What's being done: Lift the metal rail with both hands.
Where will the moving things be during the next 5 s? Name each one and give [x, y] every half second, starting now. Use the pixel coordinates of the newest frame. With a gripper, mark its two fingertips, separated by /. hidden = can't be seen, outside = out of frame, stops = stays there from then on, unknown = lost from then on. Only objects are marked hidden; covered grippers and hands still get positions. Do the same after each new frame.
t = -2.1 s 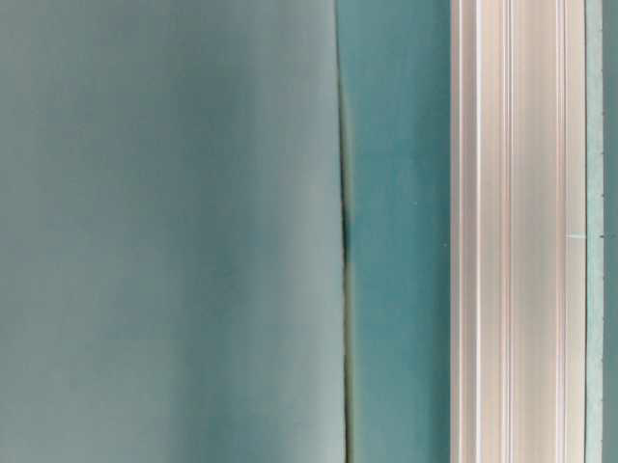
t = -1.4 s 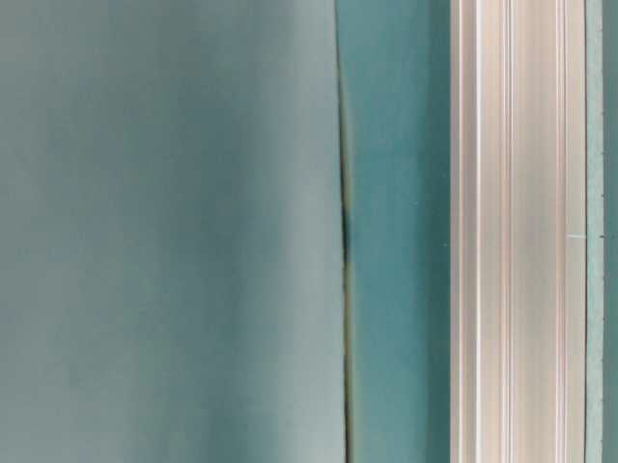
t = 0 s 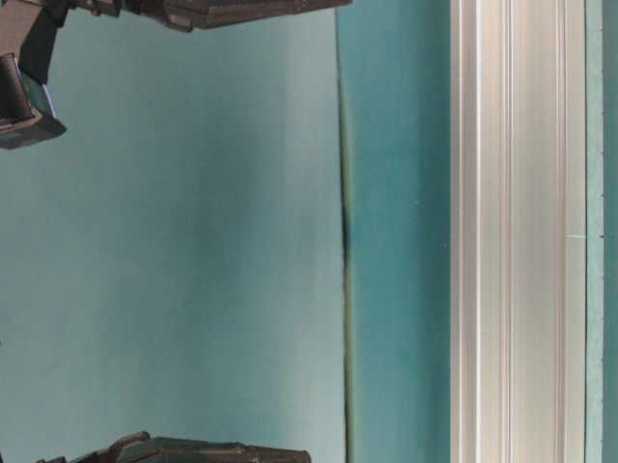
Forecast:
silver metal rail: [519, 234] [519, 234] [519, 234] [519, 234] [519, 234] [518, 234] [518, 234] [517, 234] [506, 234] [433, 234] [292, 237]
left gripper: [314, 461]/[309, 461] [339, 461]/[333, 457] [374, 461]/[365, 452] [453, 461]/[430, 444] [533, 461]/[488, 440] [577, 461]/[524, 435] [575, 459]/[534, 437] [574, 457]/[541, 439] [560, 458]/[529, 439] [475, 461]/[453, 445] [334, 461]/[320, 458]
right gripper: [362, 0]/[351, 0] [373, 0]/[360, 13] [393, 0]/[378, 24] [456, 0]/[430, 23] [528, 0]/[489, 17] [575, 0]/[524, 26] [577, 0]/[534, 19] [577, 0]/[541, 14] [566, 0]/[530, 14] [488, 0]/[461, 9] [336, 0]/[322, 3]

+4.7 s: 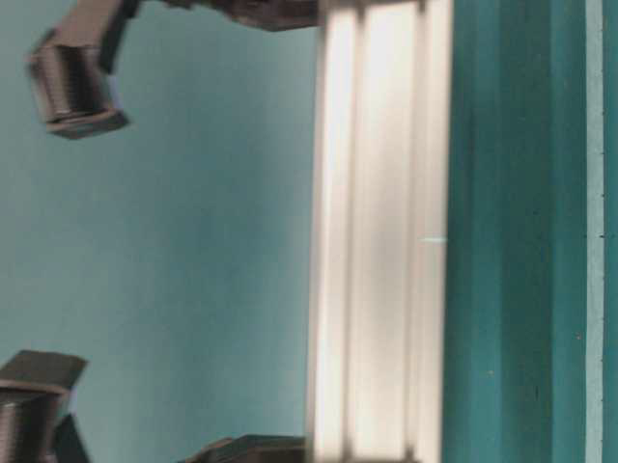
silver metal rail: [380, 236] [230, 237] [61, 245] hidden hidden hidden hidden hidden hidden [264, 224] [364, 227]
left gripper: [420, 461]/[401, 452] [274, 461]/[264, 461] outside outside outside outside outside outside outside [318, 461]/[306, 453] [411, 461]/[394, 452]
right gripper: [432, 0]/[410, 7] [269, 0]/[259, 0] outside outside outside outside outside outside outside outside outside

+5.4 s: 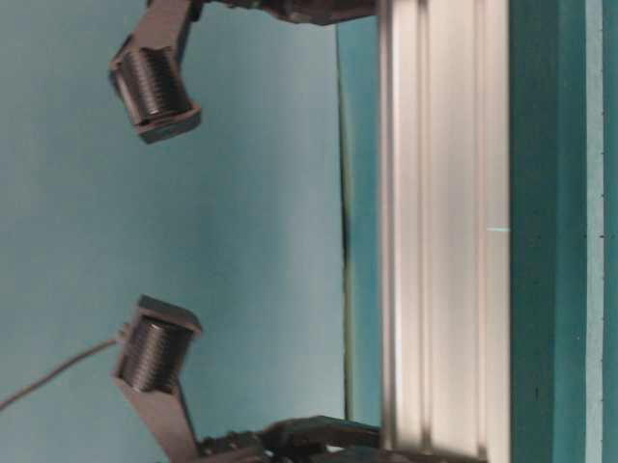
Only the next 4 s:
silver metal rail: [444, 230] [488, 240] [506, 239] [515, 238] stops
left gripper: [486, 461]/[465, 450] [537, 461]/[509, 461] [556, 461]/[525, 461] [566, 461]/[535, 461] [569, 461]/[537, 461] [569, 461]/[537, 460] [570, 461]/[530, 451] [551, 461]/[499, 439] [319, 461]/[299, 437]
right gripper: [492, 0]/[467, 0] [540, 0]/[510, 2] [562, 0]/[531, 3] [571, 0]/[538, 1] [573, 0]/[540, 1] [573, 0]/[540, 1] [576, 0]/[536, 0] [557, 0]/[509, 1] [386, 0]/[358, 23]

